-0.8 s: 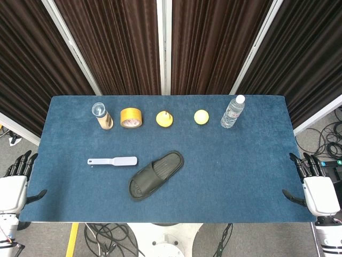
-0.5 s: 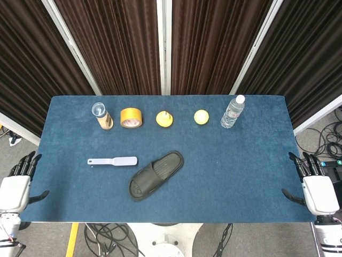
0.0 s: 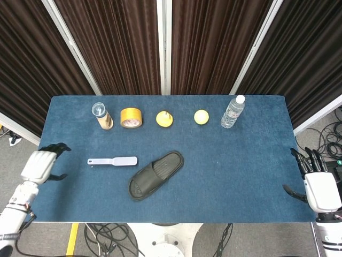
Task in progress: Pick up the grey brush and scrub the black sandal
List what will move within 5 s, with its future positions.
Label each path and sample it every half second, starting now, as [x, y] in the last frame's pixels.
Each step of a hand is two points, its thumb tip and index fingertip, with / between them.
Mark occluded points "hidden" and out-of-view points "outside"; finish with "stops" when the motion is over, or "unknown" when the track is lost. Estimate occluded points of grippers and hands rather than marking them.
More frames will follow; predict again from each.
grey brush: [112, 161] [112, 161] [112, 161] [112, 161] [114, 161] [117, 161] [118, 158] [116, 149] [119, 157] [125, 173] [133, 179]
left robot hand: [67, 175]/[71, 150] [85, 166]/[92, 148] [92, 168]/[98, 153] [96, 173]/[102, 158] [101, 174]/[107, 159] [105, 172]/[110, 162] [107, 166]/[111, 158] [106, 158]/[109, 151] [109, 164]/[112, 157] [114, 177]/[118, 169] [120, 182]/[126, 173]
right robot hand: [283, 186]/[291, 148] [287, 185]/[297, 147] [287, 185]/[297, 148] [288, 186]/[297, 149] [290, 187]/[300, 150] [292, 187]/[304, 151] [292, 188]/[305, 151] [278, 189]/[284, 152] [240, 186]/[229, 153] [193, 177]/[168, 153] [183, 173]/[159, 154]

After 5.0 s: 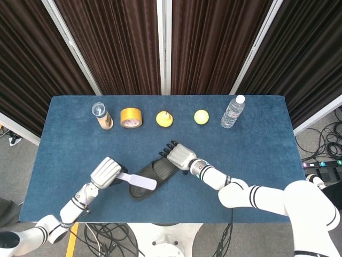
grey brush: [133, 179] [133, 174] [133, 168] [133, 179] [132, 172] [132, 174] [131, 179] [131, 169] [131, 186] [120, 169] [116, 164]
left robot hand: [120, 182]/[126, 173] [121, 177]/[126, 169] [122, 172]/[127, 164] [123, 182]/[128, 174] [122, 175]/[127, 166] [122, 175]/[128, 166] [121, 180]/[127, 172] [120, 171]/[125, 162] [122, 186]/[128, 178] [111, 173]/[115, 164] [106, 169]/[109, 159]
right robot hand: [183, 173]/[159, 154] [182, 172]/[160, 154] [181, 171]/[161, 155] [180, 171]/[160, 154] [180, 171]/[160, 155] [180, 171]/[160, 155] [180, 171]/[159, 155] [179, 171]/[159, 155] [178, 171]/[159, 154] [182, 172]/[159, 152] [209, 162]/[187, 134]

